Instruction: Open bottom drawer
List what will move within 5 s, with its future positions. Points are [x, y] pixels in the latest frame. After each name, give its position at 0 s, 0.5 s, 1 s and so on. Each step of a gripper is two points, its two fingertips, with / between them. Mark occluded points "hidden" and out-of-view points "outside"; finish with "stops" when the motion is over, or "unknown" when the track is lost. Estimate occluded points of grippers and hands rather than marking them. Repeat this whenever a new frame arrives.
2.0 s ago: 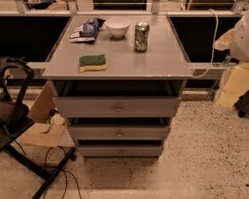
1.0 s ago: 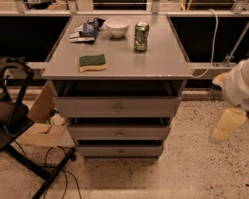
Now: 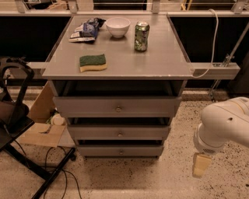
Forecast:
white robot gripper with yellow fingers: [197, 176]/[198, 127] [182, 176]/[183, 132] [168, 176]/[169, 137] [161, 176]/[163, 140] [154, 176]/[157, 143] [152, 176]/[154, 144] [149, 176]/[152, 145] [148, 173]/[151, 145] [147, 171]/[150, 145] [145, 164]/[148, 146] [145, 157]/[147, 148]

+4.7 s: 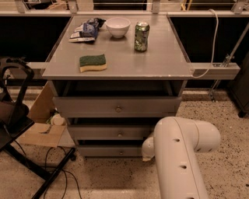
grey drawer with knob: [120, 143] [120, 144] [120, 146] [120, 147] [120, 148] [120, 149] [120, 150] [120, 150] stops
white robot gripper with yellow fingers: [144, 160]/[147, 147] [146, 156]/[147, 149] [146, 155]/[147, 151] [147, 157]/[148, 153] [147, 159]/[148, 155] [147, 160]/[148, 156] [147, 161]/[148, 157] [148, 162]/[148, 158] [148, 162]/[148, 159] [148, 163]/[148, 160] [148, 164]/[148, 161]

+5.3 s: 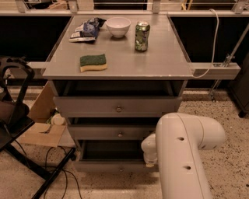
grey drawer with knob: [120, 152] [120, 153] [120, 154] [120, 154] [120, 154] [120, 154] [120, 154] [120, 154] [120, 155] [120, 160] [120, 161]
white robot gripper with yellow fingers: [149, 165]/[148, 161] [149, 166]/[149, 162] [149, 167]/[149, 163] [149, 167]/[149, 163] [149, 167]/[149, 163] [150, 172]/[149, 161] [151, 182]/[149, 156] [152, 185]/[151, 159] [153, 186]/[152, 165] [154, 186]/[153, 173] [154, 184]/[153, 176]

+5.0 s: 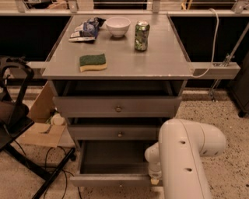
grey drawer with knob: [120, 161] [120, 161] [120, 161] [120, 162] [120, 163] [120, 164] [120, 165] [120, 166] stops
white robot gripper with yellow fingers: [154, 184]/[153, 176] [154, 183]/[153, 176] [155, 184]/[154, 177] [155, 186]/[154, 179] [156, 188]/[155, 180] [156, 189]/[155, 182] [157, 190]/[156, 183] [157, 192]/[156, 185] [158, 194]/[156, 187] stops

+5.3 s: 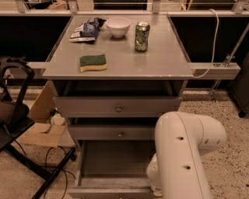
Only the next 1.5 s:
white robot gripper with yellow fingers: [158, 195]/[157, 189] [158, 195]/[157, 189] [160, 196]/[159, 189] [164, 197]/[163, 190]

